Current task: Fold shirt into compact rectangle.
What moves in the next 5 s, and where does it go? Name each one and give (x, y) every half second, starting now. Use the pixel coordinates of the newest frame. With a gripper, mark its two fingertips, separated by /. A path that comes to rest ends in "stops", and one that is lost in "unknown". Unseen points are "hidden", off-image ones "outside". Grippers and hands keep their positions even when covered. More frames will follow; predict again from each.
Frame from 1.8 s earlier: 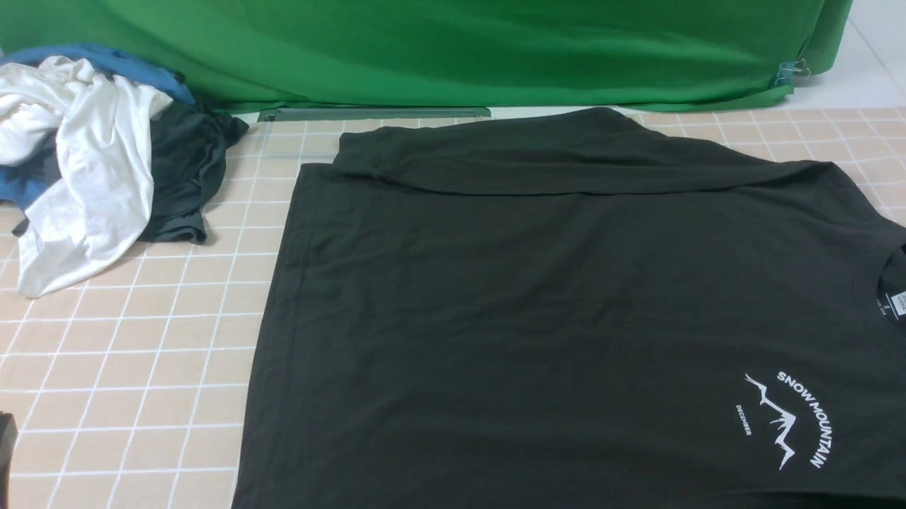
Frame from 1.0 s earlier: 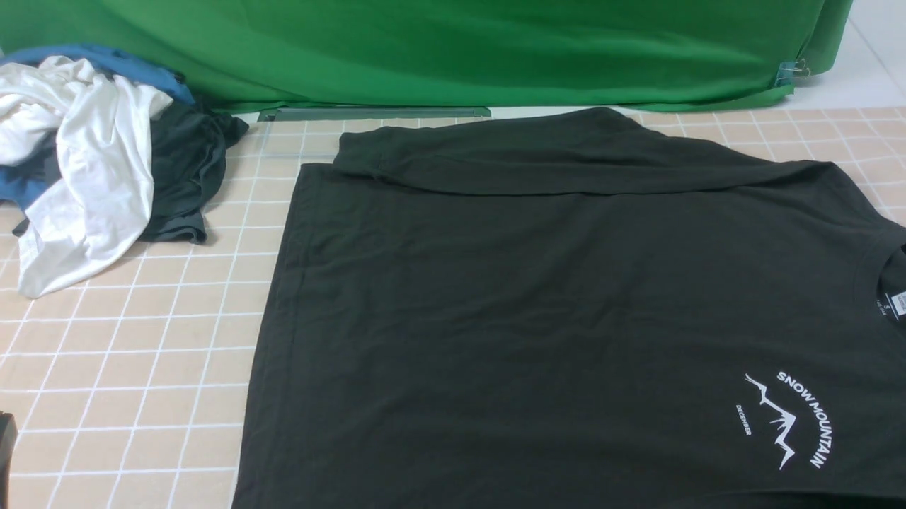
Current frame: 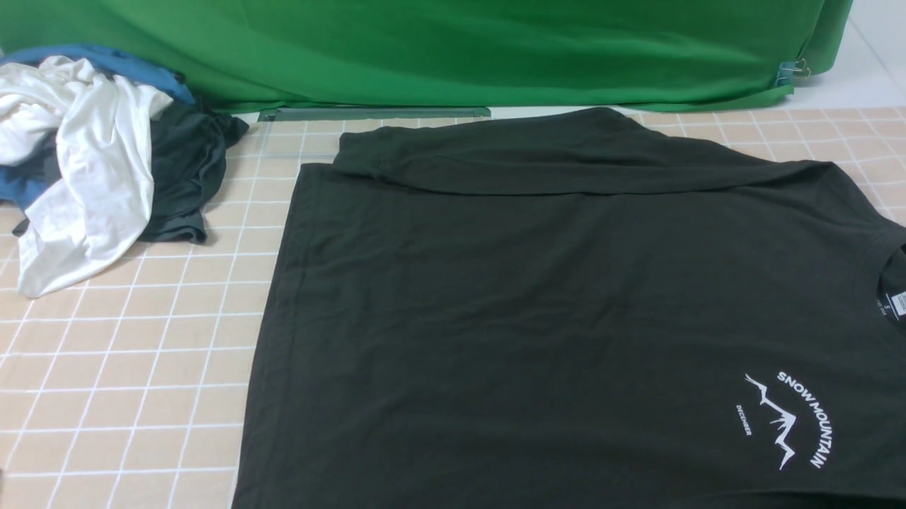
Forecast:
robot's left gripper: outside outside outside (208, 426)/(210, 426) outside outside outside (310, 360)/(314, 361) (265, 261)/(269, 261) (255, 267)/(284, 273) (317, 445)/(318, 446)
robot's right gripper: outside outside outside outside outside outside outside outside outside outside (780, 450)/(828, 446)

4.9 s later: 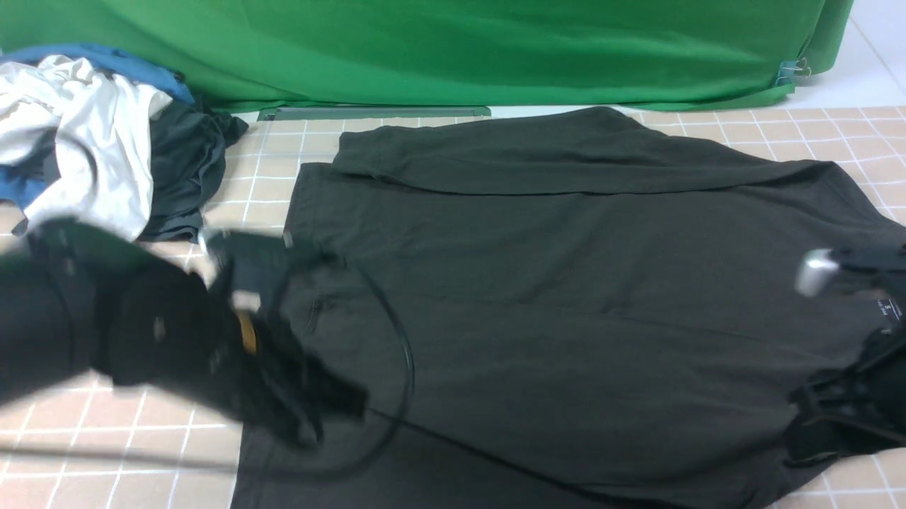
robot's left gripper: (308, 400)/(311, 400) (310, 501)/(312, 501) (310, 500)/(312, 501) (305, 505)/(308, 506) (264, 187)/(266, 187) (317, 144)/(344, 142) (336, 165)/(373, 160) (354, 150)/(357, 149) (332, 110)/(336, 110) (300, 234)/(305, 233) (291, 302)/(298, 302)
robot's right gripper: (797, 445)/(845, 443) (756, 459)/(799, 457) (814, 472)/(819, 471) outside (893, 486)/outside (881, 452)/(896, 449) (877, 444)/(894, 440) (873, 436)/(891, 431) (870, 428)/(888, 423) (865, 420)/(888, 415) (850, 388)/(875, 382)

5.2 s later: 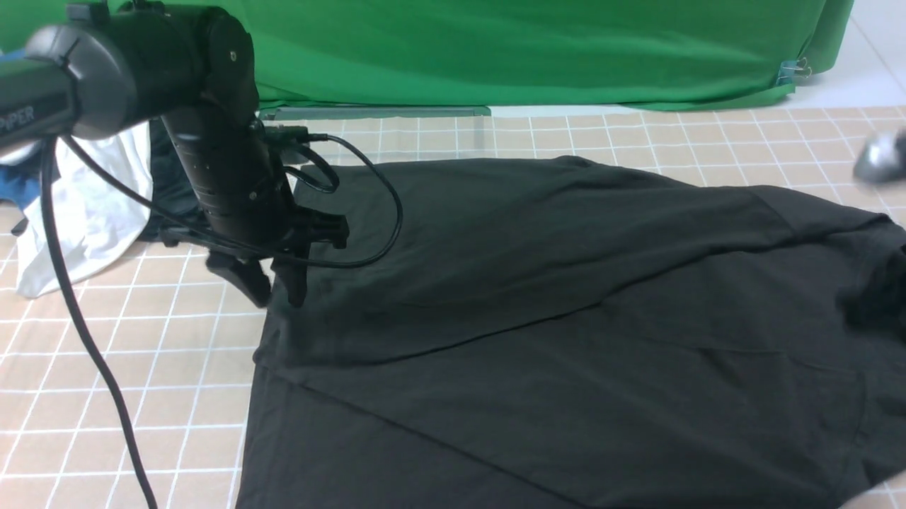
dark long-sleeve shirt: (568, 344) (568, 344) (568, 344) (568, 344) (568, 344) (568, 344) (568, 344) (568, 344) (504, 334) (495, 332) (495, 332)
robot's left gripper: (271, 298)/(299, 299) (322, 248)/(324, 249) (342, 325)/(344, 325) (342, 326)/(343, 326) (303, 255)/(305, 255) (250, 253)/(288, 251) (285, 257)/(327, 259) (305, 253)/(307, 253) (214, 222)/(216, 222) (147, 175)/(174, 179) (126, 348)/(128, 348)
robot's right gripper: (856, 314)/(881, 309) (881, 207)/(892, 208) (774, 226)/(814, 239) (798, 206)/(805, 207) (816, 212)/(856, 215) (854, 129)/(897, 129) (839, 124)/(881, 123) (839, 124)/(881, 124) (841, 126)/(883, 125) (899, 66)/outside outside

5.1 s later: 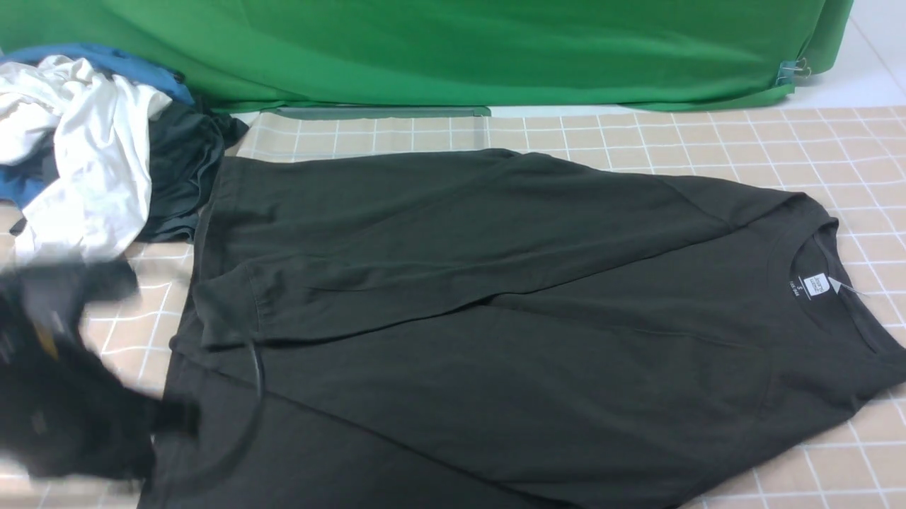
dark long-sleeve shirt: (495, 332) (495, 332) (495, 332) (492, 333) (488, 335) (487, 335) (488, 320) (488, 271) stops
robot's left gripper: (138, 457)/(141, 457) outside outside outside outside outside (106, 384)/(110, 384) (144, 232)/(146, 232) (176, 239)/(178, 239) stops
robot's right gripper: outside (888, 206)/(893, 206) (884, 204)/(889, 204) (852, 289)/(858, 288) (768, 448)/(836, 424) (766, 463)/(794, 452) (786, 389)/(791, 388) (761, 259)/(766, 257) (691, 217)/(735, 205) (562, 239)/(594, 216) (550, 258)/(571, 240)

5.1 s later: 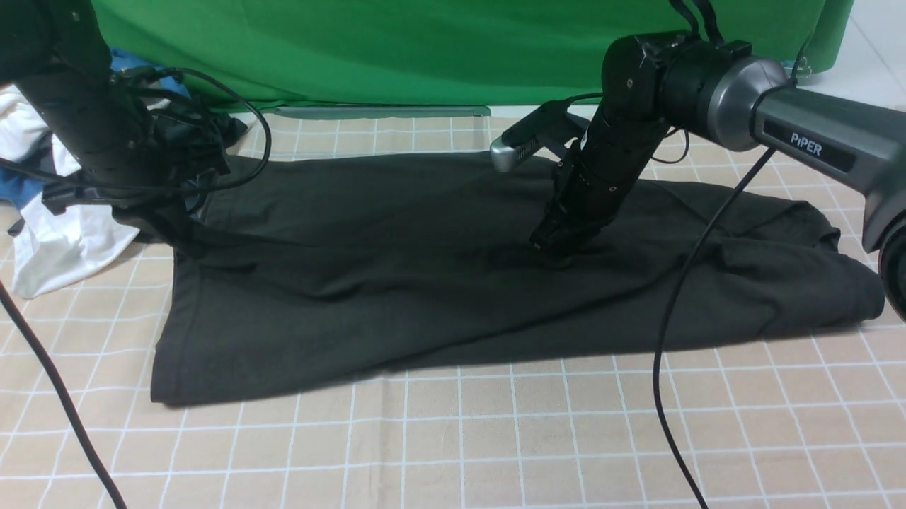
dark long-sleeve shirt: (484, 269) (482, 251) (484, 230) (488, 238) (488, 238) (493, 237) (499, 236) (503, 234) stops
robot's left gripper: (183, 235)/(185, 234) (168, 140)/(170, 140) (196, 121)/(199, 120) (173, 112)/(204, 110) (265, 249)/(266, 249) (270, 313)/(272, 313) (271, 313)/(272, 313) (265, 312)/(267, 312) (227, 238)/(229, 238) (181, 149)/(192, 148) (223, 168)/(262, 166)
robot's right gripper: (557, 251)/(563, 245) (581, 152)/(586, 149) (564, 151)/(568, 148) (566, 145)/(593, 128) (756, 148)/(760, 147) (710, 210)/(742, 202) (710, 208)/(713, 207) (734, 169)/(738, 168) (765, 146)/(805, 136) (780, 78)/(784, 78) (764, 83)/(768, 82)

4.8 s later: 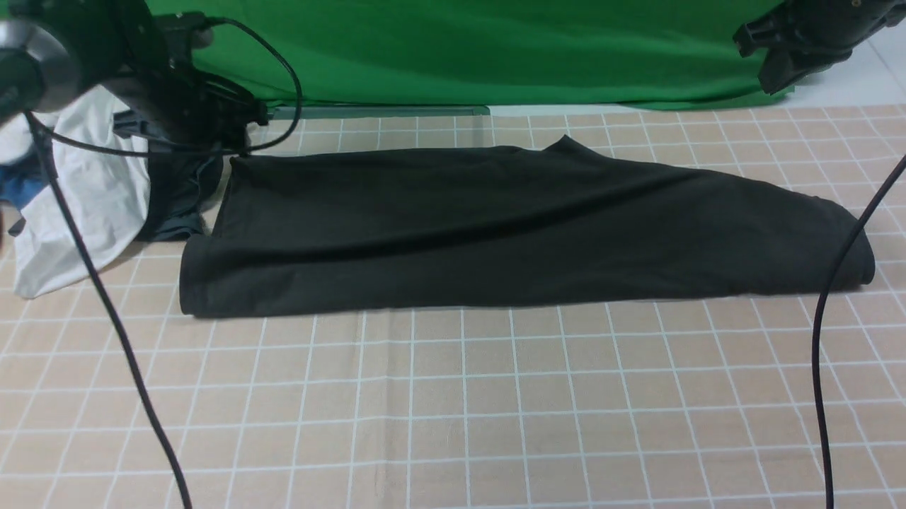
dark long-sleeve shirt: (507, 232) (507, 232) (495, 218) (503, 229) (503, 229) (503, 229) (503, 229) (503, 229) (508, 232) stops
robot's left gripper: (210, 152)/(248, 150) (246, 175)/(252, 175) (230, 93)/(233, 93) (200, 100)/(229, 100) (200, 215)/(201, 215) (197, 325)/(199, 325) (146, 264)/(171, 260) (160, 290)/(209, 284) (171, 319)/(173, 319) (162, 259)/(178, 258) (170, 275)/(222, 275)
robot's right gripper: (766, 82)/(769, 82) (764, 82)/(768, 82) (759, 85)/(762, 84) (755, 90)/(759, 90) (829, 189)/(837, 188) (827, 247)/(882, 255) (829, 253)/(835, 254) (829, 252)/(836, 253) (845, 266)/(852, 266) (861, 264)/(868, 264) (861, 262)/(868, 262)

